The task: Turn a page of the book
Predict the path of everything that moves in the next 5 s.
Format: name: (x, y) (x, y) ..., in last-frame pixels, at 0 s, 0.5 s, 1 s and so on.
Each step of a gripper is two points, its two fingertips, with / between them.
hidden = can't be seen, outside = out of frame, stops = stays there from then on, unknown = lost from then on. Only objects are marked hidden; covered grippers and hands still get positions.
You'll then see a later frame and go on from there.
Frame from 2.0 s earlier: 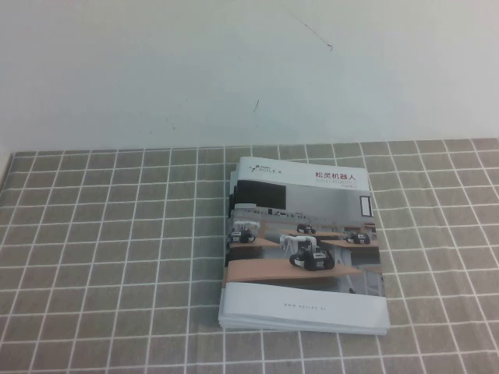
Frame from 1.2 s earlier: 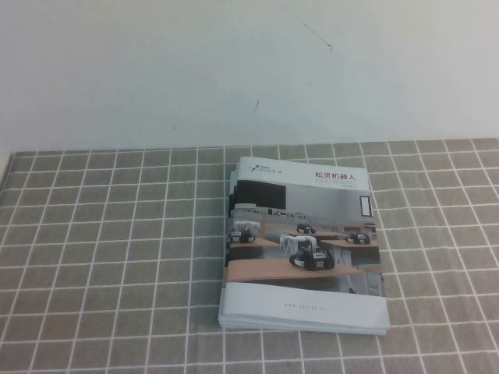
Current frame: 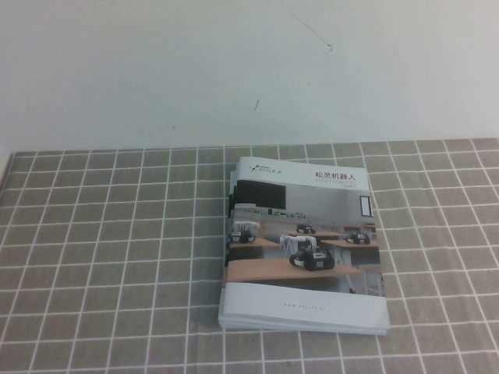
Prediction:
robotics brochure book: (304, 246) (304, 246) (304, 246) (304, 245) (304, 245) (304, 245) (304, 242) (304, 239) stops
robot's left gripper: outside (171, 200)/(171, 200) (245, 232)/(245, 232) (248, 251)/(248, 251) stops
robot's right gripper: outside outside (471, 231)/(471, 231) (366, 230)/(379, 226) (359, 241)/(381, 240) (359, 239)/(382, 240) (353, 244)/(375, 248) (345, 217)/(367, 222) (340, 210)/(358, 214) (338, 207)/(354, 210) (345, 211)/(362, 213)

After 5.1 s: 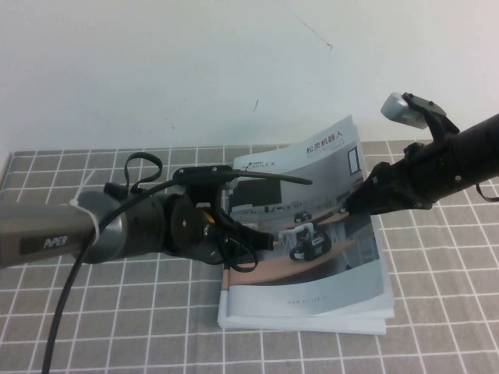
robotics brochure book: (304, 235) (304, 238) (304, 240) (303, 238) (302, 233) (300, 231) (300, 232) (301, 235) (272, 234) (229, 232) (232, 240)
robot's left gripper: (249, 251)/(249, 251) (249, 251)/(249, 251) (249, 251)/(249, 251) (249, 251)/(249, 251) (248, 231)/(249, 231) (266, 230)/(266, 230) (385, 328)/(385, 329) (326, 270)/(326, 270) (234, 254)/(234, 254) (201, 291)/(201, 291) (203, 298)/(203, 298)
robot's right gripper: (347, 211)/(365, 212) (350, 226)/(368, 227) (359, 250)/(378, 251) (327, 222)/(343, 229) (309, 174)/(320, 184) (303, 170)/(315, 177) (262, 165)/(273, 172) (252, 156)/(260, 165) (251, 122)/(254, 129) (301, 217)/(304, 214) (312, 269)/(312, 269)

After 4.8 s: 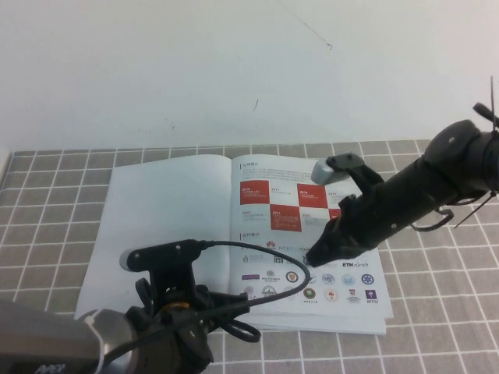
robotics brochure book: (233, 242) (231, 238) (228, 235) (226, 231) stops
robot's left gripper: (203, 299)/(203, 299) (211, 254)/(211, 254) (247, 224)/(247, 224) outside outside (189, 355)/(189, 355) outside outside outside outside outside
robot's right gripper: (310, 262)/(311, 262) (321, 221)/(321, 221) outside outside outside stops

